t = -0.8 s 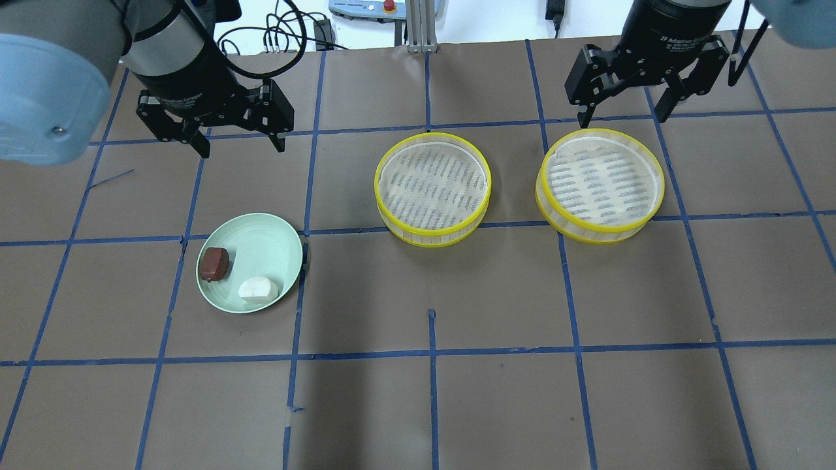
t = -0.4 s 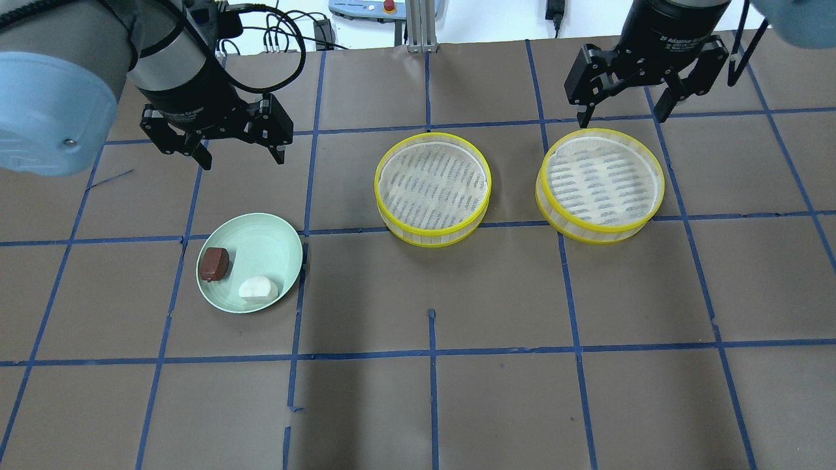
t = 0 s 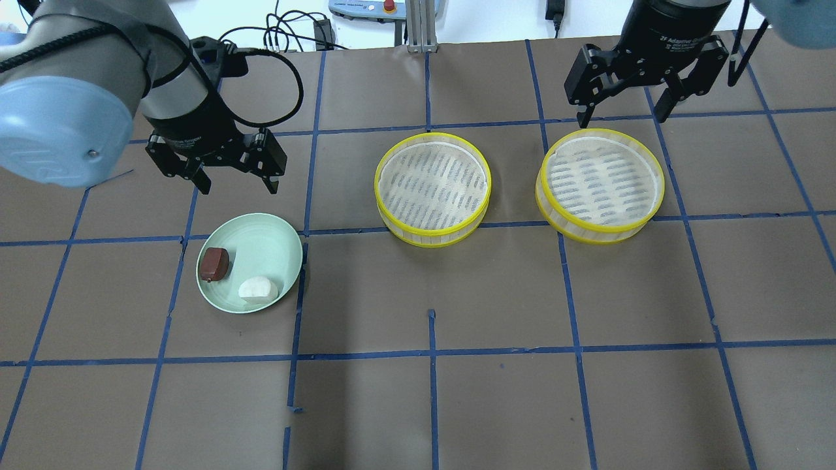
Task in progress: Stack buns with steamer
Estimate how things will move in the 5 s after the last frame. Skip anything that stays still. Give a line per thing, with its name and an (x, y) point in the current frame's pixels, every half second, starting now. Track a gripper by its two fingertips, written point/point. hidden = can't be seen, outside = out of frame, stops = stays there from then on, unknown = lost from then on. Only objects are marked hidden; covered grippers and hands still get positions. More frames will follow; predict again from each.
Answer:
white bun: (257, 290) (257, 290) (257, 290) (263, 291) (304, 257) (360, 207) (415, 158) (447, 172) (464, 170) hidden hidden
yellow-rimmed steamer basket: (600, 185) (600, 185) (600, 185) (600, 185) (600, 185) (600, 185) (600, 185) (602, 185) (608, 180) (563, 161) (501, 137)
robot's left gripper: (212, 188)/(274, 187) (232, 238)/(282, 236) (243, 275)/(289, 272) (252, 290)/(285, 287) (265, 272)/(271, 272) (314, 198)/(319, 195) (410, 152)/(413, 148) (405, 162)/(427, 138) (316, 183)/(360, 166) (228, 219)/(277, 222) (208, 256)/(255, 262)
robot's right gripper: (583, 123)/(654, 118) (588, 135)/(657, 131) (616, 132)/(682, 130) (641, 122)/(702, 119) (628, 121)/(682, 118) (637, 151)/(686, 150) (646, 181)/(687, 181) (655, 186)/(673, 185) (663, 183)/(667, 183) (650, 147)/(654, 147) (572, 125)/(577, 126)

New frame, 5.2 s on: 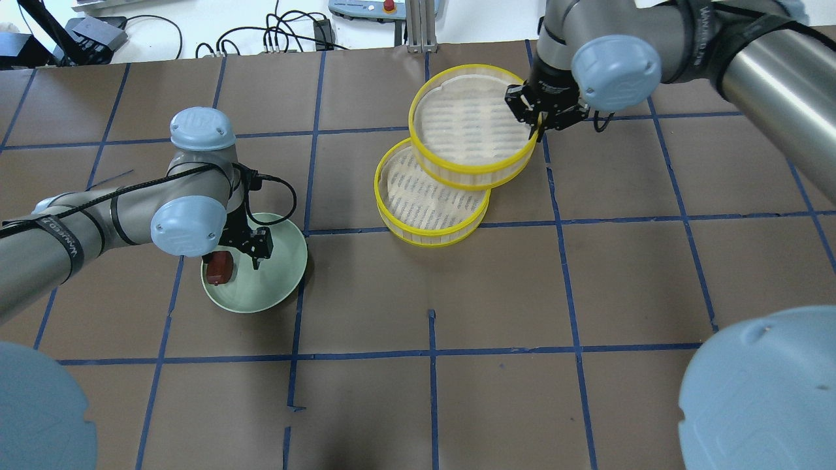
brown bun: (219, 266) (228, 267) (235, 251) (313, 197) (363, 141) (390, 131) (405, 140) (419, 148) (434, 157) stops
yellow-rimmed steamer basket: (473, 127) (437, 150) (432, 163) (432, 170) stops
robot's left gripper: (210, 261)/(256, 266) (228, 266)/(243, 268) (237, 239)/(241, 239) (313, 195)/(315, 193) (356, 137)/(357, 134) (400, 139)/(404, 126) (374, 158)/(397, 113) (367, 156)/(393, 110) (273, 143)/(320, 123) (189, 139)/(255, 134) (179, 154)/(248, 148)
robot's right gripper: (531, 138)/(535, 139) (493, 161)/(497, 162) (490, 173)/(495, 174) (490, 181)/(494, 182) (486, 183)/(499, 186) (515, 146)/(565, 153) (573, 125)/(636, 130) (583, 128)/(654, 126) (586, 126)/(658, 122) stops

